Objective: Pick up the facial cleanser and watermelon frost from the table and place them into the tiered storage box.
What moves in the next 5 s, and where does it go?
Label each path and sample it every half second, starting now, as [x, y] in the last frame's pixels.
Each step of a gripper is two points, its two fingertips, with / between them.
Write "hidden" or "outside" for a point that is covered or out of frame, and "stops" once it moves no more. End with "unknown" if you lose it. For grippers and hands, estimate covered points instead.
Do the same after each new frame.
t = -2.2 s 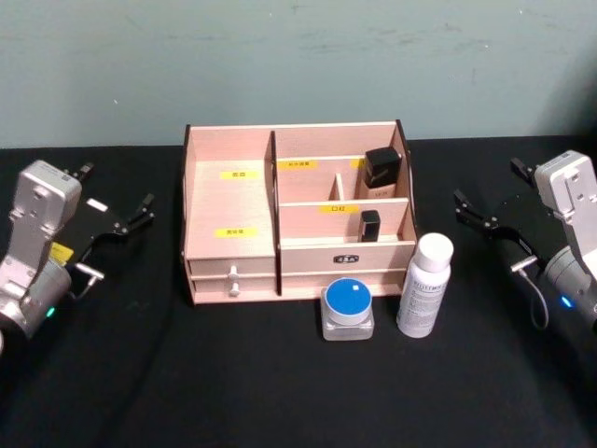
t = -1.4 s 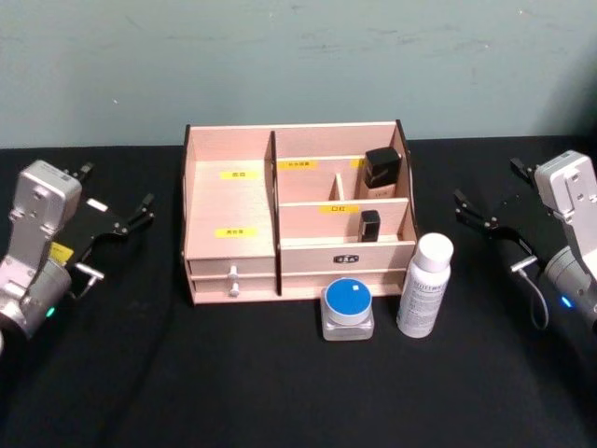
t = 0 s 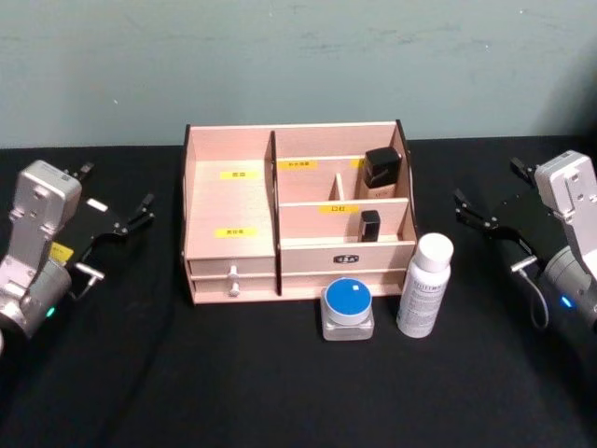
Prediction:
robot's right gripper: [461, 195]/[515, 164] [469, 191]/[525, 160] [478, 210]/[537, 175] [474, 245]/[533, 205] [451, 289]/[504, 251] [442, 297]/[493, 262] [430, 295]/[480, 260] [418, 290]/[465, 257] [406, 286]/[453, 253] [408, 284]/[450, 254] [416, 279]/[443, 259]

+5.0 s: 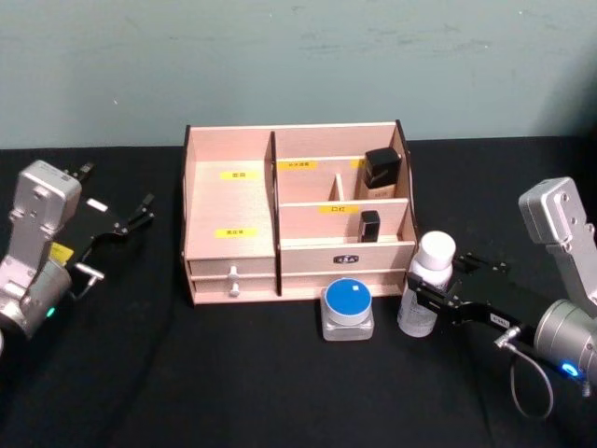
white facial cleanser bottle: [426, 285] [413, 261] [399, 237] [367, 179] [338, 154] [329, 142] [325, 147] [320, 151] [317, 157] [316, 164] [315, 172]
robot's right gripper: [416, 279]/[443, 259] [414, 274]/[441, 255] [387, 231]/[416, 208] [352, 175]/[381, 150] [324, 148]/[352, 125] [315, 133]/[343, 112] [308, 135]/[336, 114] [305, 141]/[332, 121] [303, 153]/[330, 134] [303, 165]/[328, 146] [302, 173]/[327, 154]

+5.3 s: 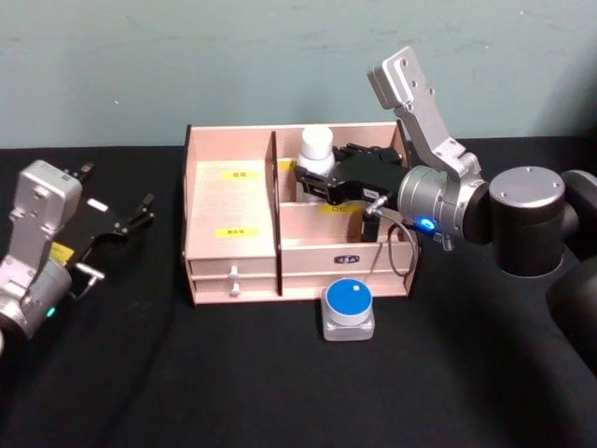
robot's right gripper: [303, 174]/[328, 155] [299, 163]/[341, 131] [304, 144]/[350, 109] [324, 178]/[373, 138] [350, 266]/[399, 223] [369, 324]/[417, 285] [355, 341]/[401, 304] [338, 333]/[382, 296] [333, 329]/[377, 293] [330, 323]/[374, 287] [328, 322]/[372, 286]

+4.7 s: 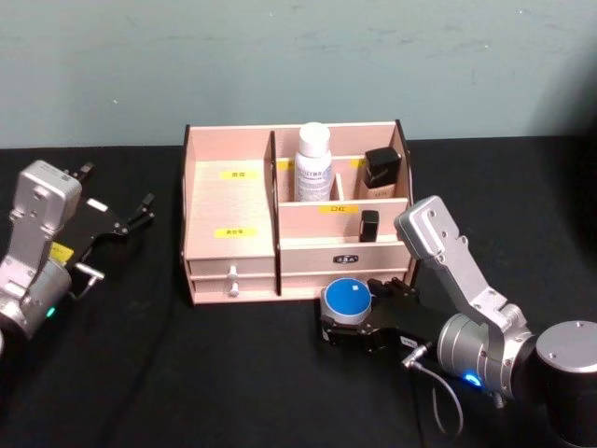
clear jar with blue lid: [347, 310] [347, 310] [345, 311] [341, 312] [332, 306] [299, 277] [263, 238] [252, 218] [243, 201] [242, 205] [243, 209]
robot's right gripper: [328, 322]/[373, 287] [328, 322]/[373, 286] [332, 319]/[369, 289] [334, 316]/[365, 291] [328, 314]/[358, 288] [296, 286]/[326, 256] [244, 237]/[276, 206] [233, 209]/[265, 182] [233, 202]/[265, 177] [231, 207]/[263, 182] [228, 211]/[268, 178]

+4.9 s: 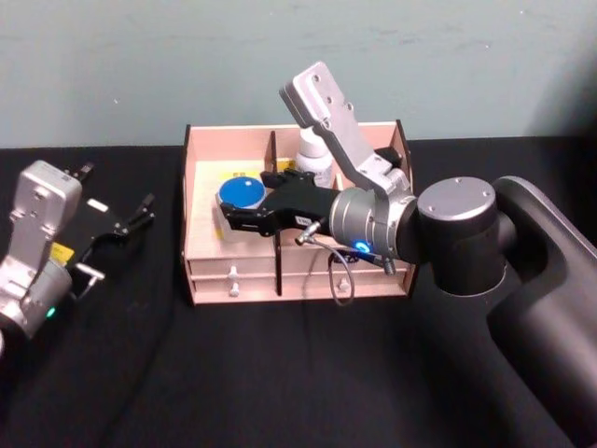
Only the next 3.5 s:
robot's right gripper: [229, 209]/[266, 180] [227, 204]/[273, 168] [245, 163]/[296, 120] [357, 99]/[425, 66] [458, 121]/[529, 103] [461, 175]/[524, 161] [460, 172]/[524, 157] [460, 171]/[523, 156]

